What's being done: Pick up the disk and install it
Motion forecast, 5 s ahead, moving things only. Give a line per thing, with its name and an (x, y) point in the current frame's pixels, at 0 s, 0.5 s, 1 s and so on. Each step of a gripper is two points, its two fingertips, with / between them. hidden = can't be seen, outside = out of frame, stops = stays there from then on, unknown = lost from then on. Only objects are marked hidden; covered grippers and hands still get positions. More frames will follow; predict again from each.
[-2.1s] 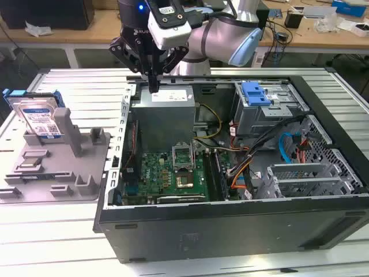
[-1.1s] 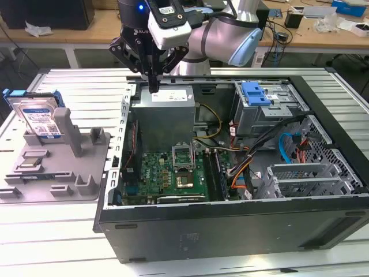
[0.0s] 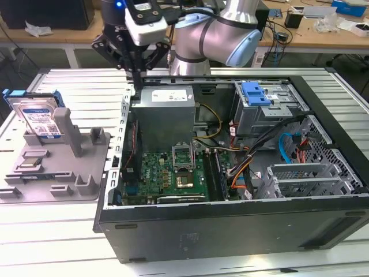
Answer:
gripper: (139, 88)/(139, 88) (129, 86)/(129, 86) (119, 84)/(118, 84) (109, 82)/(109, 82) (99, 80)/(99, 80) (89, 78)/(89, 78) (79, 77)/(79, 77) (70, 76)/(70, 76) (60, 74)/(59, 74) (49, 73)/(49, 73) (40, 72)/(40, 72)

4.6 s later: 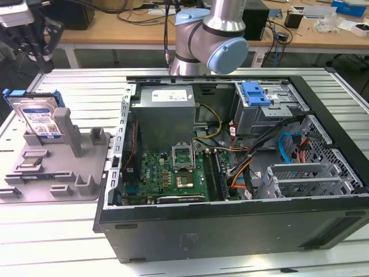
gripper: (46, 73)/(46, 73) (38, 71)/(38, 71) (30, 70)/(30, 70) (23, 70)/(22, 70) stops

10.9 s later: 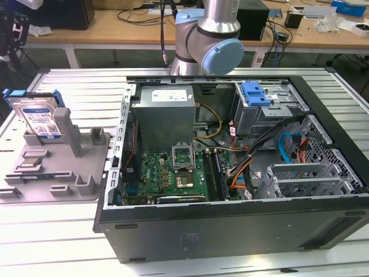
gripper: (16, 72)/(16, 72) (16, 72)/(16, 72) (16, 73)/(16, 73) (17, 73)/(16, 73) (17, 73)/(17, 73) (18, 72)/(15, 75) (19, 69)/(14, 77) (19, 67)/(13, 78) (18, 68)/(11, 78) (17, 69)/(9, 80) (17, 71)/(9, 82)

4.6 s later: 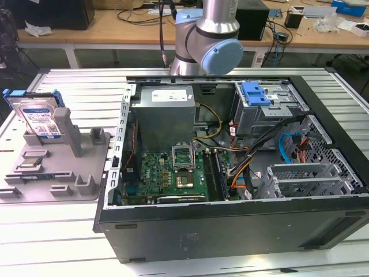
gripper: (17, 69)/(9, 80) (17, 71)/(9, 82) (18, 73)/(10, 84) (19, 74)/(11, 85) (19, 76)/(11, 87) (19, 77)/(11, 88) (19, 78)/(11, 90) (19, 80)/(11, 92) (19, 83)/(11, 94) (20, 84)/(12, 96) (21, 86)/(13, 97)

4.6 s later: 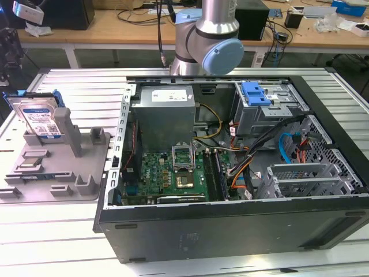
gripper: (20, 84)/(12, 96) (21, 86)/(13, 98) (22, 88)/(14, 99) (23, 89)/(15, 101) (24, 91)/(16, 102) (25, 92)/(17, 104) (26, 94)/(18, 106) (27, 96)/(19, 107) (28, 97)/(21, 109) (29, 99)/(22, 111) (30, 100)/(23, 112)

